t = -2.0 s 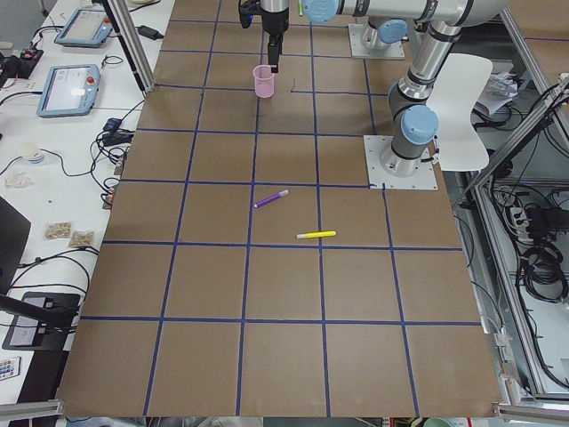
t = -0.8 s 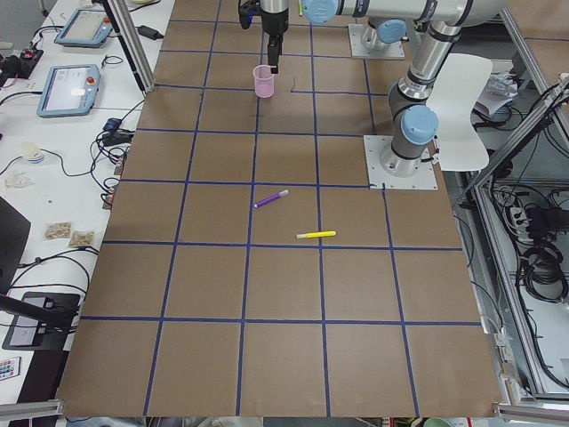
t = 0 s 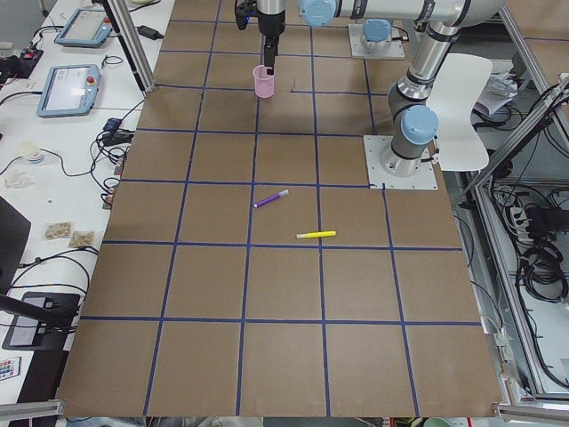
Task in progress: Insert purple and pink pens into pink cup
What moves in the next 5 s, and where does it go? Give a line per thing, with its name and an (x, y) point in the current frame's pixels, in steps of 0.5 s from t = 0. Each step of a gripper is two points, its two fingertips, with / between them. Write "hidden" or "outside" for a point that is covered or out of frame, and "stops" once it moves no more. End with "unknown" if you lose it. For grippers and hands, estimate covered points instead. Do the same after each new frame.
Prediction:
robot's left gripper: (268, 81)/(271, 63) (259, 115)/(256, 95) (262, 166)/(253, 146) (258, 183)/(248, 163) (254, 195)/(243, 176) (254, 204)/(243, 185) (259, 209)/(247, 191) (263, 210)/(252, 193) (263, 213)/(252, 196) stops
robot's right gripper: outside outside outside outside (278, 1)/(262, 0) (282, 8)/(266, 8) (282, 11)/(267, 11) (280, 12)/(267, 13) (277, 14)/(269, 14) stops

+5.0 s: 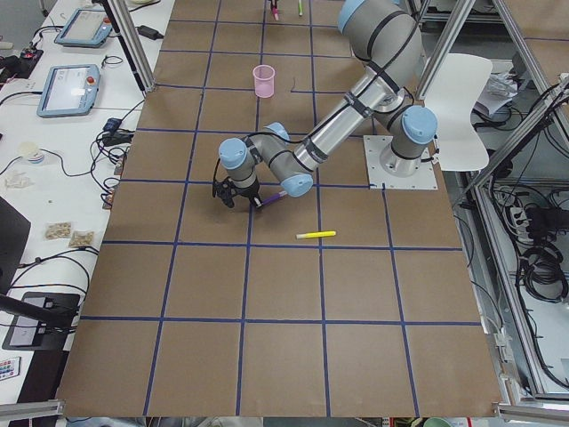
purple pen: (271, 198) (269, 197) (263, 193) (256, 190) (250, 185) (244, 181) (238, 176) (238, 174) (240, 172) (242, 171) (235, 155)
pink pen: (275, 12) (273, 4) hidden hidden hidden hidden (266, 31) (264, 51) (263, 62) (262, 71) hidden
robot's left gripper: (261, 211)/(253, 201) (255, 206)/(253, 203) (251, 203)/(248, 200) (240, 200)/(238, 196) (232, 194)/(230, 190) (228, 186)/(226, 183) (220, 181)/(218, 178) (220, 179)/(218, 176) (223, 174)/(221, 171) (226, 177)/(224, 174) (220, 164)/(218, 160)
robot's right gripper: (275, 12)/(272, 12) (274, 3)/(270, 3) outside outside outside (266, 3)/(261, 2) (271, 27)/(267, 26) (269, 44)/(265, 43) (269, 54)/(265, 53) (270, 60)/(265, 59) (271, 43)/(253, 38)

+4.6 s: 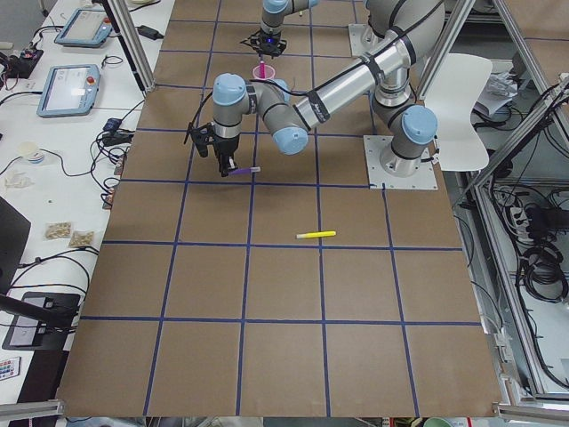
purple pen: (243, 171) (233, 150) (225, 119) (225, 82) (237, 70) (248, 63) (253, 65) (258, 68) (261, 72) (261, 75) (262, 78)
robot's left gripper: (225, 177)/(223, 174) (218, 158)/(216, 155) (204, 116)/(202, 112) (211, 78)/(209, 75) (224, 67)/(222, 64) (234, 61)/(233, 57) (240, 64)/(239, 60) (244, 67)/(243, 64) (248, 69)/(246, 66) (251, 73)/(245, 62) (244, 77)/(239, 62)
robot's right gripper: (271, 60)/(263, 59) (269, 35)/(252, 29) outside outside outside outside outside stops

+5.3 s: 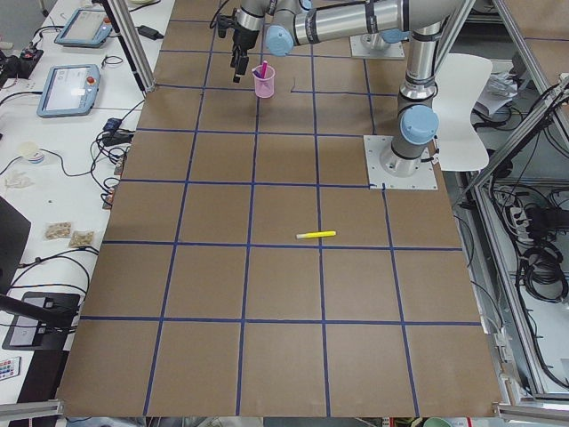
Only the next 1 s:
robot's left gripper: (237, 83)/(234, 69) (237, 95)/(236, 80) (252, 98)/(250, 81)

